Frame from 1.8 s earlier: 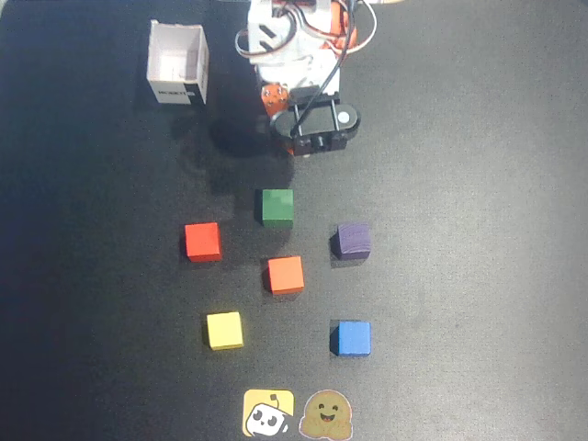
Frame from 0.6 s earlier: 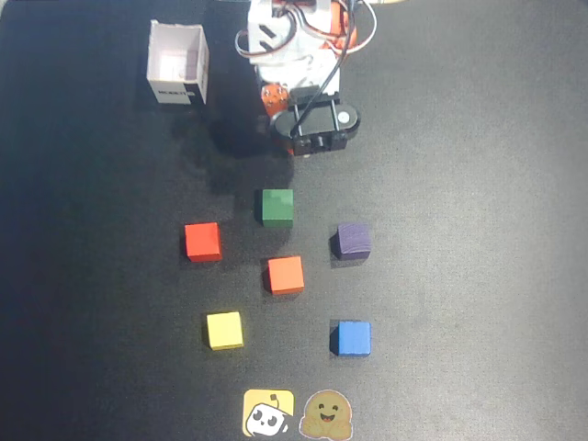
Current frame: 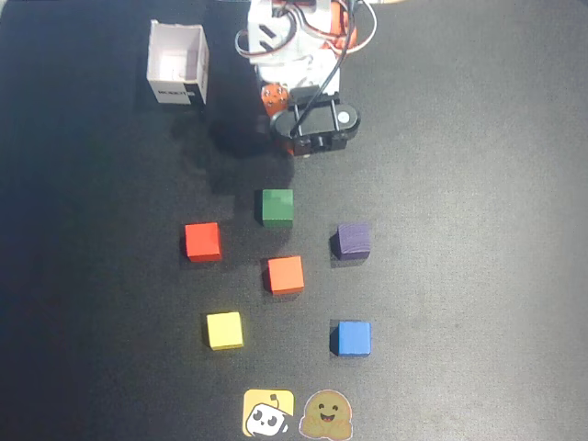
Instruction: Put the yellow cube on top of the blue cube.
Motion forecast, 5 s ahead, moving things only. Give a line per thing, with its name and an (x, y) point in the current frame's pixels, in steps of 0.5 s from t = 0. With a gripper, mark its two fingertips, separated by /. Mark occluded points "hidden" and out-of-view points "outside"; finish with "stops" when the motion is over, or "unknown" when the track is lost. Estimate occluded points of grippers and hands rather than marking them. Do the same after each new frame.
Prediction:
gripper: (295, 164)/(295, 164) (295, 164)/(295, 164) (295, 164)/(295, 164) (295, 164)/(295, 164) (294, 164)/(294, 163) (292, 179)/(292, 178) (274, 256)/(274, 255) (236, 305)/(239, 290) (241, 331)/(245, 308) (241, 342)/(240, 319) (242, 346)/(239, 313)

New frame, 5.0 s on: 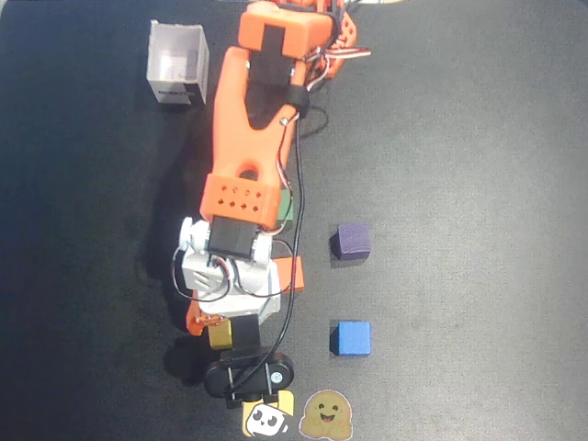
yellow cube: (224, 331) (226, 331) (228, 326) (231, 319) (291, 289) (345, 291) (353, 312) (351, 322) (353, 326) (357, 329) (361, 332)
gripper: (242, 346)/(239, 313) (244, 347)/(242, 318) (240, 344)/(239, 326) (236, 338)/(237, 320) (303, 313)/(303, 295) (373, 311)/(371, 294) (369, 336)/(366, 319) (365, 341)/(363, 323) (366, 345)/(364, 328) (369, 346)/(365, 329) (377, 349)/(372, 332)

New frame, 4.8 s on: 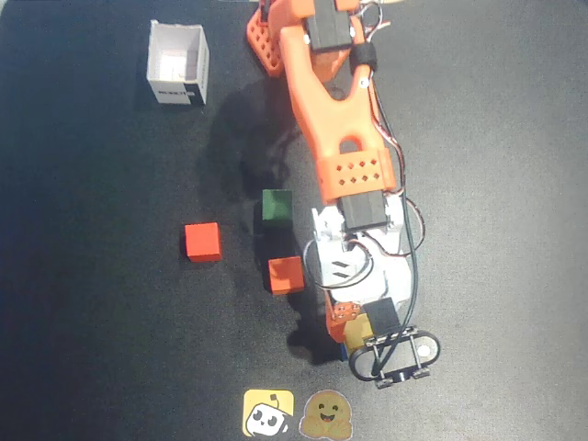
gripper: (376, 348)/(370, 331) (376, 349)/(371, 332) (377, 353)/(372, 335) (377, 352)/(372, 334) (384, 346)/(378, 318) (377, 347)/(371, 317) (375, 354)/(371, 324) (378, 348)/(375, 318) (321, 271)/(321, 269) (286, 221)/(286, 220) (288, 190)/(288, 190)

